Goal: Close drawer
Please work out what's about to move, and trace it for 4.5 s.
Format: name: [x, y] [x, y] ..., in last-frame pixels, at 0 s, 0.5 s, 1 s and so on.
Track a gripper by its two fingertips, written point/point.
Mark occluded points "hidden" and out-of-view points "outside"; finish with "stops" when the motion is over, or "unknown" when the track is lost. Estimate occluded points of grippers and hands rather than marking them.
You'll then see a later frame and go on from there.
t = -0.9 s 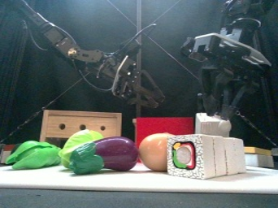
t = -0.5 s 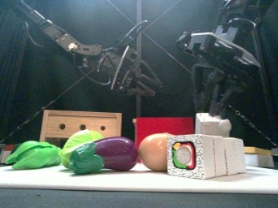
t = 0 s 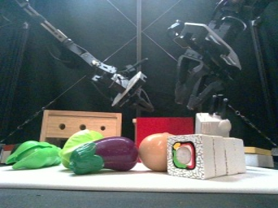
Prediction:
left gripper: [144, 112]/[153, 110] [147, 128]/[156, 124] [146, 131]/[155, 128] [146, 132]/[155, 129] [146, 132]/[155, 129] [145, 132]/[154, 129] [144, 130]/[153, 127] [142, 122]/[148, 120] [137, 108]/[140, 106] [140, 103]/[142, 101]
right gripper: [178, 103]/[191, 109] [170, 116]/[176, 119] [165, 130]/[168, 131] [164, 133]/[167, 134] [162, 131]/[165, 132] [159, 131]/[162, 131] [153, 126]/[157, 127] [149, 116]/[152, 117] [156, 103]/[159, 104] [163, 104]/[166, 105]

